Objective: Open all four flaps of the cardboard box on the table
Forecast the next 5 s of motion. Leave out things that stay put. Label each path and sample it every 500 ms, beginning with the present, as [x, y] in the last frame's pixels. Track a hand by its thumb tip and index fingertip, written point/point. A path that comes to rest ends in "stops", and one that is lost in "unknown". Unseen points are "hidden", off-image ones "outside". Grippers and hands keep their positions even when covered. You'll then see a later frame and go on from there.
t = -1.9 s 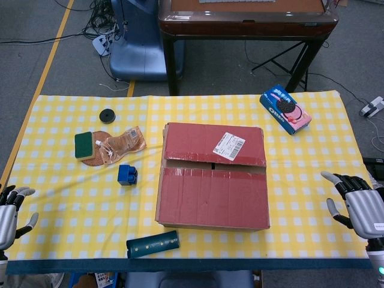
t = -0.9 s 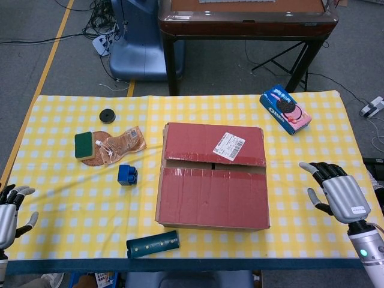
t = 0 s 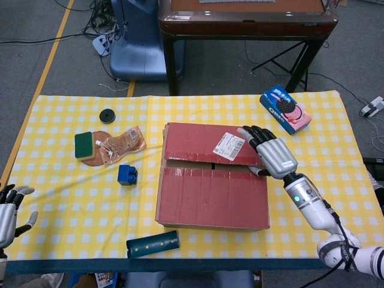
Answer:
right robot hand: [250, 167]/[238, 130] [248, 139]/[241, 95] [265, 116]/[266, 75] [277, 111]/[280, 75] [278, 143]/[268, 124] [273, 164]/[256, 160] [261, 172]/[248, 169] [265, 174]/[249, 171] [271, 178]/[248, 178] [278, 193]/[250, 202] [284, 207]/[257, 222]

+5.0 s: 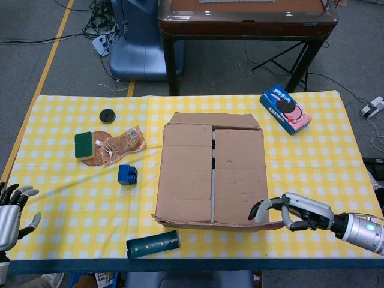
left robot hand: [39, 214]/[38, 191] [38, 213]/[36, 190] [49, 204]/[50, 182] [98, 190]/[109, 169] [157, 197]/[173, 184] [194, 208]/[208, 199] [208, 209]/[217, 199] [213, 208]/[218, 198] [212, 208]/[215, 198] [209, 206]/[212, 195] [201, 198]/[203, 188]
right robot hand: [284, 207]/[257, 222] [280, 219]/[255, 237] [284, 206]/[259, 217] [292, 185]/[274, 177] [317, 169]/[300, 157] [319, 170]/[302, 158] [323, 171]/[305, 160] stops

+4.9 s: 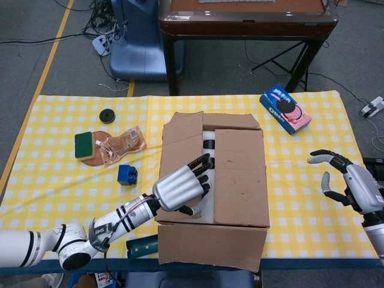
left robot hand: [205, 201]/[206, 191] [188, 186]/[188, 174] [173, 177]/[173, 169] [156, 167]/[156, 159] [136, 155]/[135, 145] [113, 149]/[112, 142] [96, 154]/[98, 147] [96, 161]/[98, 154] [96, 161]/[98, 154] [96, 158]/[98, 151] [96, 155]/[98, 149]
right robot hand: [326, 172]/[307, 161] [324, 171]/[305, 160] [322, 171]/[303, 160] [320, 171]/[302, 160] [309, 170]/[288, 162] [271, 172]/[251, 168] [228, 176]/[212, 175] [215, 178]/[202, 177] [218, 179]/[208, 179] [227, 175]/[217, 175] [239, 171]/[228, 171]

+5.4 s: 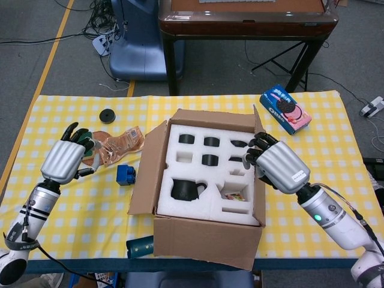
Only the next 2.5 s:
left robot hand: [98, 154]/[100, 148] [99, 154]/[100, 148] [103, 156]/[104, 149] [97, 161]/[99, 153] [78, 171]/[81, 161] [55, 184]/[57, 174]
right robot hand: [258, 167]/[247, 168] [291, 167]/[278, 168] [322, 169]/[307, 170] [333, 176]/[320, 169] [331, 187]/[322, 162] [329, 193]/[319, 168]

